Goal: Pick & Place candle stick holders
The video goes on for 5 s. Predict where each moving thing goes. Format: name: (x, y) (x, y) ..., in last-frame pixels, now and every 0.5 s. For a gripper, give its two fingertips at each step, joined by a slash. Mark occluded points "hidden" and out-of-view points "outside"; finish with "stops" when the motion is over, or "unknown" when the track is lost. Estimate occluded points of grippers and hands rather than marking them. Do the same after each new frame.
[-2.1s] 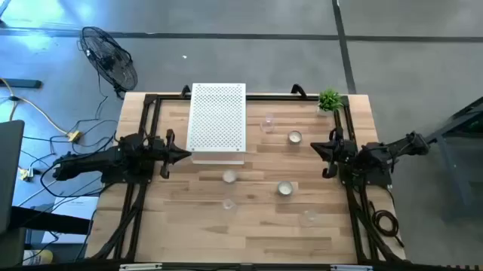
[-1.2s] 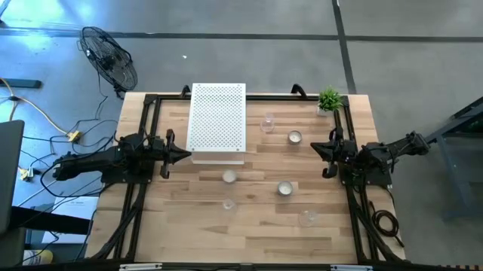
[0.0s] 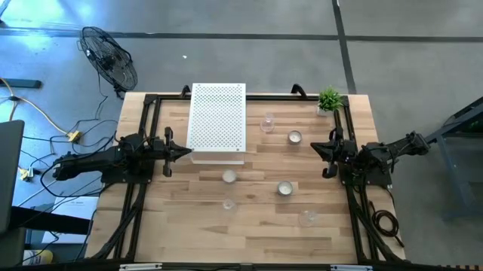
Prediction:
robot's left gripper: (192, 152)/(192, 152) (192, 152)/(192, 152) (191, 153)/(191, 153) (190, 152)/(190, 152) (189, 150)/(189, 150) (189, 138)/(189, 146) (186, 131)/(187, 147) stops
robot's right gripper: (311, 144)/(311, 144) (311, 144)/(311, 144) (312, 141)/(312, 141) (312, 143)/(312, 143) (312, 141)/(315, 134) (318, 132)/(324, 122) (315, 128)/(322, 117) (308, 120)/(317, 110) (299, 119)/(307, 111) (278, 113)/(286, 106) (269, 117)/(276, 110)

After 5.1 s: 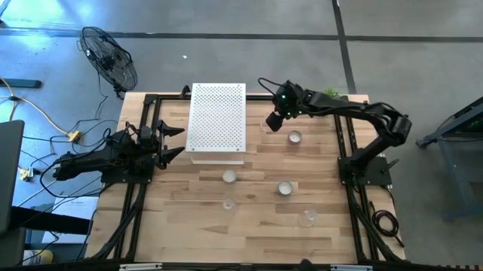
clear glass candlestick holder: (267, 123) (267, 123) (267, 123) (267, 123) hidden hidden hidden hidden hidden hidden (273, 115)

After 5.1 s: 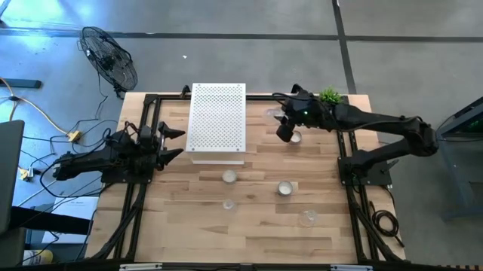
clear glass candlestick holder: (273, 115) (261, 115) (249, 115) (246, 121) (243, 126) (241, 128) (241, 128) (241, 127) (239, 126) (225, 114) (206, 91)
robot's left gripper: (185, 133)/(183, 150) (183, 129)/(182, 147) (193, 127)/(192, 147) (218, 121)/(218, 142) (238, 122)/(238, 143) (246, 122)/(246, 142) (249, 118)/(250, 137) (250, 122)/(251, 131) (248, 122)/(248, 129) (237, 111)/(238, 118) (202, 78)/(207, 83)
robot's right gripper: (274, 116)/(278, 110) (263, 110)/(265, 103) (253, 115)/(255, 108) (249, 125)/(250, 118) (248, 129)/(249, 121) (246, 130)/(247, 122) (246, 131)/(247, 123) (246, 130)/(247, 123) (245, 133)/(249, 116) (251, 129)/(258, 111) (262, 120)/(274, 104)

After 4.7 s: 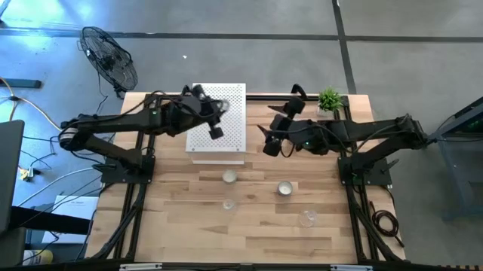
clear glass candlestick holder: (219, 108) (194, 77) (198, 86) (202, 92) (204, 95) stops
robot's left gripper: (222, 98)/(225, 104) (197, 69)/(202, 73) (204, 80)/(207, 84) (205, 86)/(208, 91) (207, 88)/(210, 92) (207, 90)/(211, 98) (203, 88)/(208, 97) (195, 93)/(201, 102) (187, 105)/(191, 114) (187, 123)/(186, 133) (187, 124)/(186, 134)
robot's right gripper: (259, 124)/(268, 107) (265, 122)/(276, 106) (270, 127)/(279, 110) (269, 128)/(279, 111) (268, 130)/(277, 113) (268, 131)/(277, 114) (269, 131)/(278, 114) (269, 131)/(278, 114) (280, 142)/(287, 126) (291, 165)/(297, 150) (286, 179)/(291, 166)

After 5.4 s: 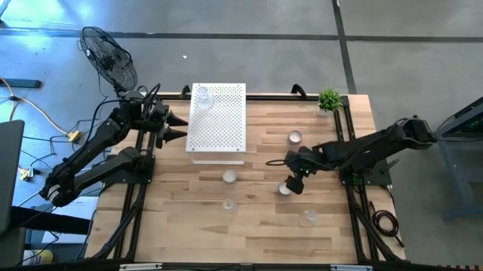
robot's right gripper: (285, 182)/(290, 169) (286, 187)/(291, 175) (286, 187)/(291, 175) (287, 185)/(291, 176) (287, 185)/(290, 177) (288, 185)/(291, 179) (287, 187)/(290, 180) (287, 187)/(290, 180) (286, 183)/(288, 177) (282, 182)/(283, 178) (283, 182)/(284, 179)

